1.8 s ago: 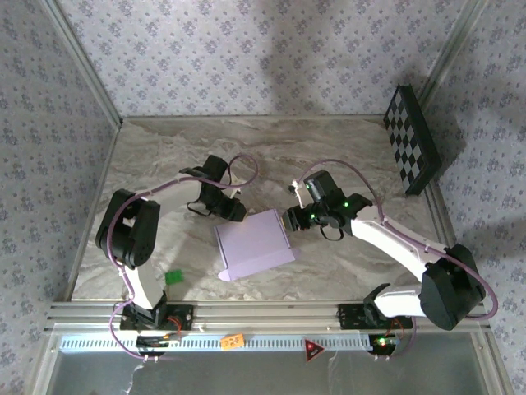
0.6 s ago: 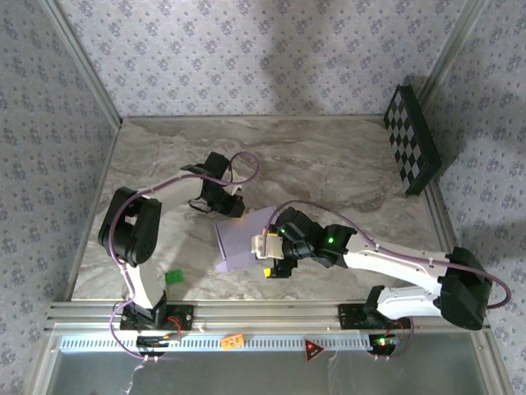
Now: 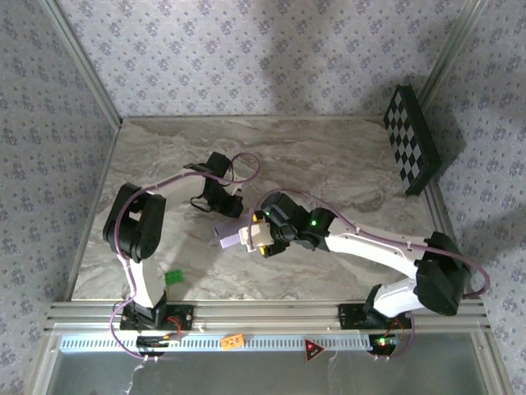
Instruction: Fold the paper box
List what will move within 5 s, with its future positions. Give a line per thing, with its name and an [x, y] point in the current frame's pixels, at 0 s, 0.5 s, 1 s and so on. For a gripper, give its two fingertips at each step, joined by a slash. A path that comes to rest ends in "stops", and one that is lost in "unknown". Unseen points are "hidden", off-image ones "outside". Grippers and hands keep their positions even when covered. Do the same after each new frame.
lavender paper box: [249, 230] [249, 229] [250, 228] [252, 223] [259, 220] [269, 224] stops
robot's left gripper: [238, 215]/[239, 215] [237, 217]/[239, 217] [238, 215]/[239, 215] [235, 211]/[239, 213] [210, 183]/[221, 186] [204, 193]/[218, 196] [208, 192]/[221, 195] [208, 202]/[222, 203] [214, 211]/[229, 211] [213, 216]/[229, 215] [218, 216]/[233, 215]
robot's right gripper: [261, 245]/[256, 222] [259, 233]/[253, 218] [258, 230]/[252, 215] [257, 226]/[252, 214] [269, 222]/[267, 211] [272, 225]/[271, 210] [267, 210]/[272, 188] [296, 196]/[315, 187] [317, 200]/[339, 201] [303, 210]/[324, 210] [296, 211]/[316, 210]

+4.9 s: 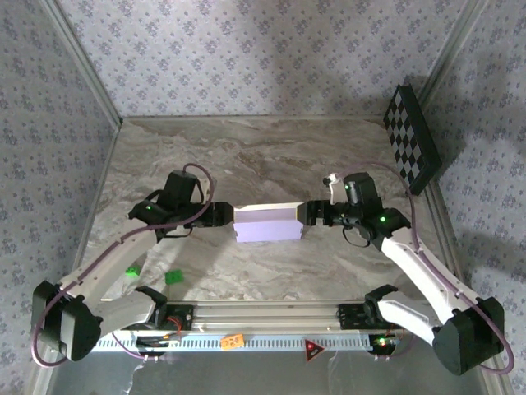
robot's left gripper: [215, 215]/[232, 214] [222, 214]/[235, 213] [225, 216]/[235, 214] [228, 214]/[234, 214] [219, 202]/[236, 205] [249, 192]/[260, 212] [261, 206]/[266, 227] [263, 210]/[266, 225] [263, 210]/[265, 226] [264, 208]/[266, 228] [267, 212]/[266, 231]
robot's right gripper: [297, 212]/[318, 210] [295, 209]/[313, 209] [300, 209]/[314, 209] [302, 208]/[311, 208] [303, 207]/[317, 206] [311, 204]/[327, 203] stops

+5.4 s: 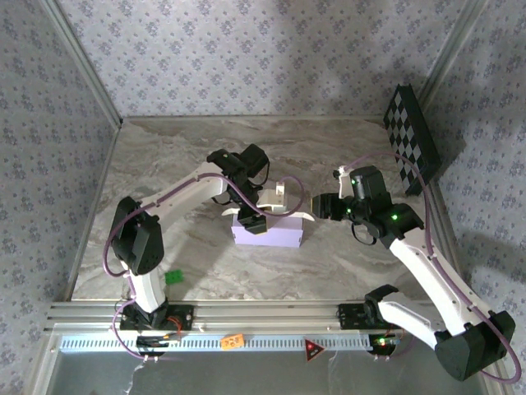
robot's left gripper: [265, 217]/[264, 231] [265, 219]/[265, 229] [265, 219]/[265, 229] [265, 219]/[265, 228] [265, 219]/[265, 229] [265, 220]/[264, 229] [264, 219]/[264, 229] [264, 218]/[264, 228] [264, 216]/[264, 228] [243, 193]/[252, 210] [207, 216]/[224, 227]
robot's right gripper: [314, 203]/[330, 202] [310, 206]/[324, 204] [304, 220]/[316, 215] [302, 220]/[308, 216] [302, 223]/[309, 220] [302, 223]/[305, 222] [303, 221]/[304, 221] [302, 221]/[302, 221] [301, 221]/[302, 221] [300, 220]/[300, 220] [295, 219]/[296, 219]

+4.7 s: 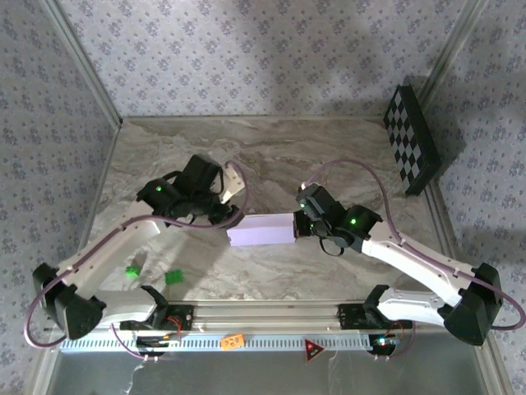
robot's left gripper: [228, 201]/[240, 214] [207, 217]/[222, 225] [213, 223]/[219, 225] [219, 226]/[223, 227] [222, 225]/[227, 225] [224, 223]/[229, 224] [226, 224]/[228, 224] [226, 223]/[228, 223] [227, 222]/[228, 222] [220, 223]/[223, 223] [219, 223]/[220, 223]

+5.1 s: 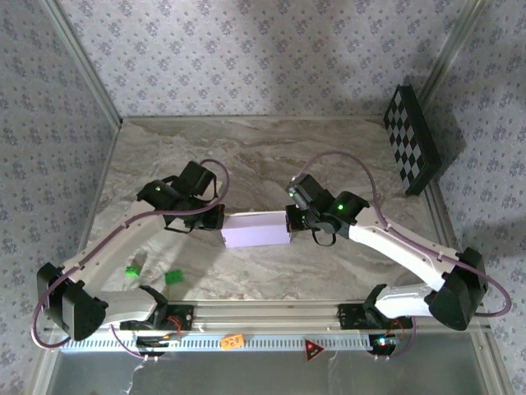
robot's left gripper: [219, 223]/[219, 223] [216, 222]/[221, 223] [210, 211]/[218, 212] [213, 218]/[219, 218] [214, 221]/[219, 222] [214, 224]/[219, 224] [212, 219]/[219, 219] [220, 225]/[220, 226] [222, 224]/[222, 224] [221, 224]/[222, 224] [221, 220]/[221, 220]
robot's right gripper: [292, 218]/[292, 218] [290, 217]/[291, 217] [288, 218]/[288, 218] [288, 218]/[288, 218] [286, 220]/[290, 220] [275, 207]/[279, 207] [276, 218]/[278, 218] [276, 218]/[278, 218] [275, 212]/[278, 212] [280, 218]/[283, 218] [285, 215]/[287, 215]

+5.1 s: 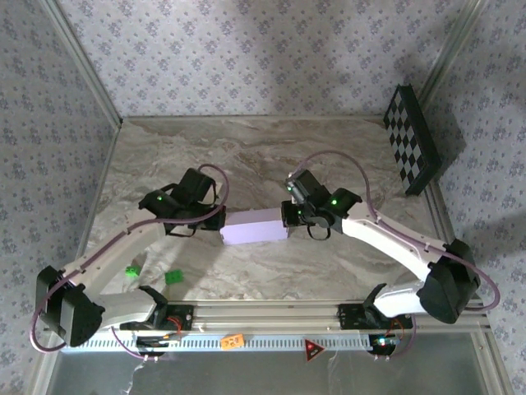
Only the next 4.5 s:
lavender paper box: [254, 226] [254, 226] [254, 226] [255, 226] [257, 219] [261, 195] [264, 184] [264, 203] [263, 209] [261, 210]
robot's left gripper: [221, 221]/[221, 221] [215, 217]/[225, 219] [206, 219]/[228, 218] [217, 218]/[235, 214] [221, 210]/[237, 207] [224, 176]/[240, 173] [231, 176]/[245, 174] [231, 208]/[246, 207] [226, 215]/[241, 212] [229, 215]/[243, 211]
robot's right gripper: [286, 215]/[288, 215] [284, 213]/[288, 213] [282, 210]/[297, 210] [277, 209]/[292, 210] [278, 205]/[291, 205] [278, 168]/[290, 168] [284, 178]/[297, 177] [280, 213]/[297, 212] [284, 220]/[303, 220] [281, 209]/[296, 212]

